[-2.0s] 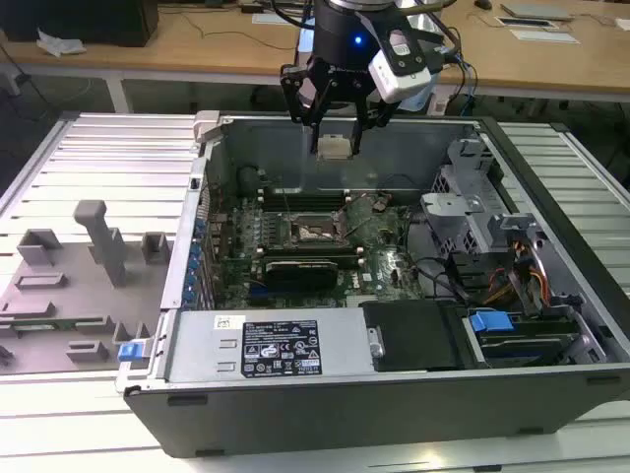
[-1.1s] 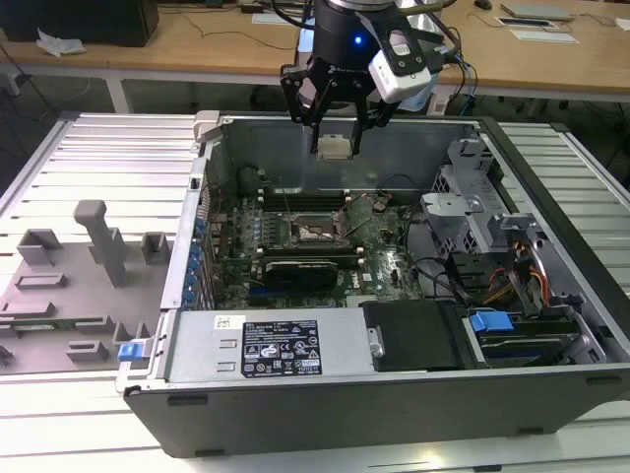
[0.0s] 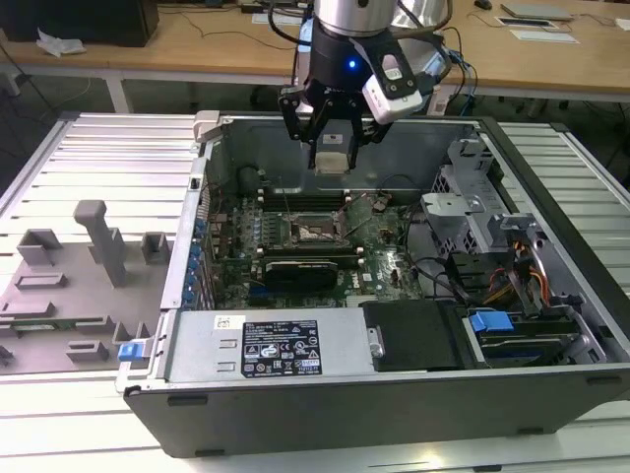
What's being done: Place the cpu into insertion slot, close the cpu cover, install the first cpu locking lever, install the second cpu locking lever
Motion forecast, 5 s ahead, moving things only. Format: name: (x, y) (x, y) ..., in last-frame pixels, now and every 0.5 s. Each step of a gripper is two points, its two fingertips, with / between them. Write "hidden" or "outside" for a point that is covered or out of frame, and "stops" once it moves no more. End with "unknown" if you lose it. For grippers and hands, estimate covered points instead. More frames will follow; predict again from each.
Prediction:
square silver CPU: (332, 163) (330, 170) (330, 174) (330, 176) (330, 180) (331, 183) (331, 185) (331, 187) (331, 190) stops
gripper: (348, 166)/(315, 165) (347, 171)/(314, 170) (346, 178)/(313, 176) (347, 180)/(314, 177) (348, 184)/(316, 178) (348, 189)/(318, 180) (348, 192)/(320, 181) (348, 195)/(321, 182) (348, 198)/(323, 183) (348, 201)/(325, 185) (347, 204)/(327, 186)

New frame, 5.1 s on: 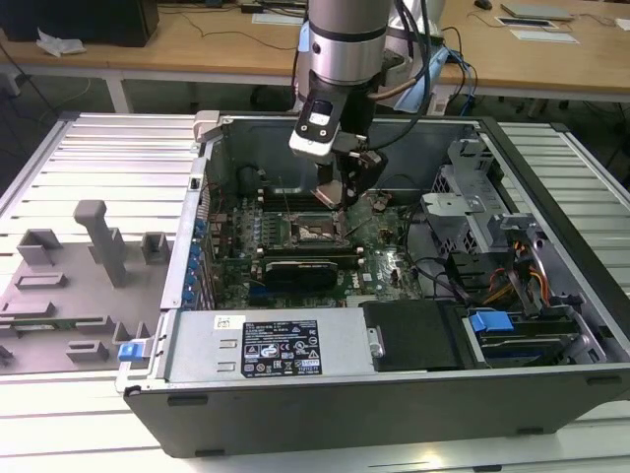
square silver CPU: (331, 194) (331, 197) (331, 198) (332, 200) (333, 203) (331, 204) (329, 205) (326, 205) (323, 208) (322, 214) (321, 214)
gripper: (347, 205)/(327, 187) (346, 208)/(330, 189) (344, 211)/(332, 191) (343, 214)/(334, 193) (341, 217)/(336, 196) (339, 220)/(336, 198) (334, 219)/(332, 198) (332, 219)/(329, 198) (328, 223)/(325, 202) stops

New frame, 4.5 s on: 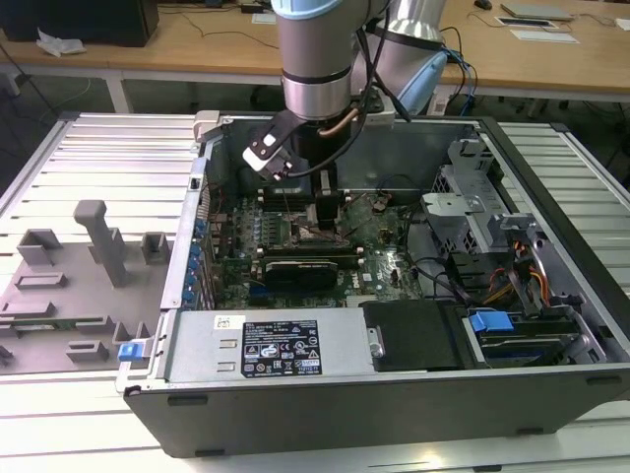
square silver CPU: (322, 214) (321, 214) (319, 215) (318, 218) (316, 221) (315, 223) stops
gripper: (327, 227)/(324, 206) (326, 227)/(323, 206) (323, 227)/(320, 206) (321, 230)/(319, 210) (321, 234)/(318, 214) (320, 236)/(318, 215) stops

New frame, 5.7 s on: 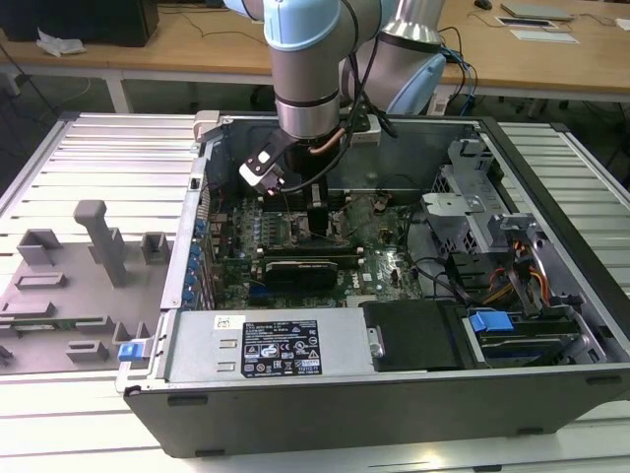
gripper: (319, 237)/(317, 213) (319, 236)/(317, 215) (319, 232)/(317, 220) (318, 226)/(318, 226) (315, 226)/(315, 225) (315, 225)/(315, 225) (316, 219)/(316, 219) (316, 212)/(316, 212) (317, 205)/(317, 205) stops

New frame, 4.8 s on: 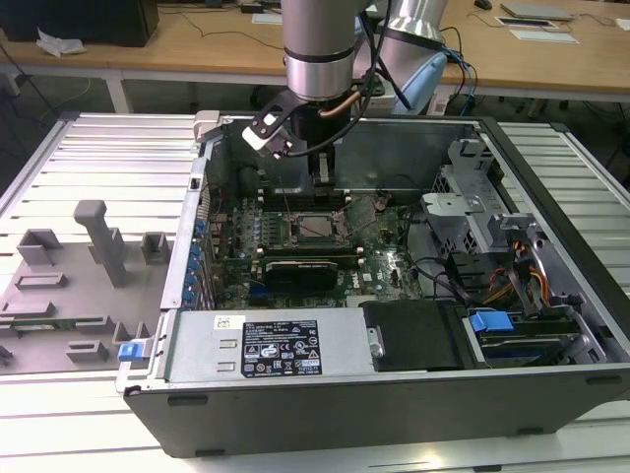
gripper: (322, 204)/(322, 204) (322, 204)/(322, 204) (322, 204)/(322, 204) (323, 203)/(322, 203) (321, 200)/(321, 200) (329, 200)/(329, 200) (344, 200)/(344, 200) (359, 200)/(359, 200) (373, 200)/(373, 200) (379, 200)/(379, 200) (385, 201)/(385, 201)

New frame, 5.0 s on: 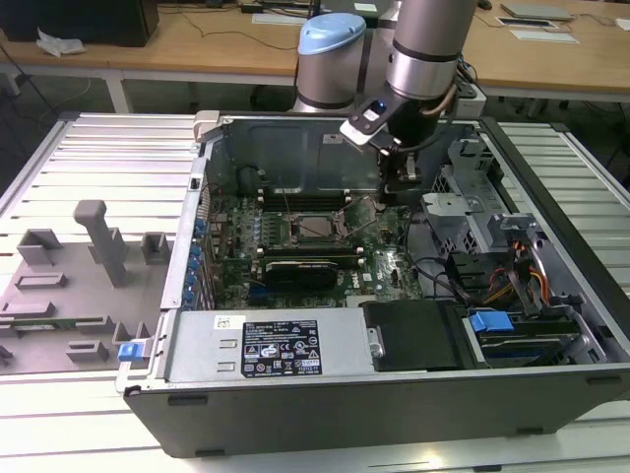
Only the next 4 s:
metal CPU socket cover: (357, 216) (357, 216) (357, 216) (357, 216) (355, 214) (353, 213) (348, 211) (343, 210) (339, 209)
gripper: (385, 201)/(385, 201) (385, 206)/(385, 206) (384, 211)/(384, 211) (384, 211)/(383, 211) (374, 210)/(373, 210) (371, 210)/(371, 210) (366, 209)/(366, 209) (356, 208)/(356, 208) (348, 208)/(348, 208)

